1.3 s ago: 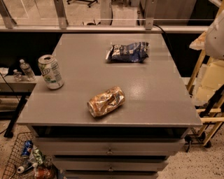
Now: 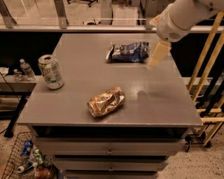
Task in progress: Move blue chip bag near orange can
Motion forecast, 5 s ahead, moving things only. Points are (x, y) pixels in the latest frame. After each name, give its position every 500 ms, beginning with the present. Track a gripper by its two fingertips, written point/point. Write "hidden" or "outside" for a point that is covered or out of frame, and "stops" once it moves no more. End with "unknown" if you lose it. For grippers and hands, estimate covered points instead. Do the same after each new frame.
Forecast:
blue chip bag: (128, 52) (128, 52) (128, 52) (128, 52) (128, 52) (127, 53) (127, 53) (126, 53) (126, 52) (122, 50) (117, 49)
robot gripper: (151, 67)/(150, 22) (146, 65)/(148, 20) (142, 66)/(143, 22) (132, 66)/(136, 24) (128, 66)/(133, 28) (130, 64)/(135, 34) (132, 62)/(137, 40) (134, 58)/(137, 46) (136, 53)/(137, 49) (132, 49)/(132, 46) (129, 46)/(128, 43)

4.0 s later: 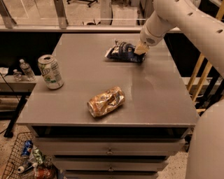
blue chip bag: (126, 52) (122, 50) (117, 49) (114, 51) (113, 58) (113, 62) (112, 65) (113, 68) (113, 72) (112, 74) (111, 73)
robot gripper: (136, 53)/(137, 49) (132, 49)/(132, 46) (129, 46)/(128, 43) (126, 46)/(124, 43) (125, 51)/(123, 48) (124, 55)/(122, 52) (123, 57)/(121, 54) (124, 61)/(122, 58) (124, 66)/(123, 62) (123, 68)/(122, 65) (122, 67)/(121, 64)

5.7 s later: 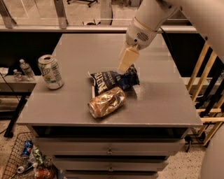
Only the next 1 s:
robot gripper: (120, 72)/(120, 59) (122, 77)/(123, 48) (125, 78)/(125, 46)

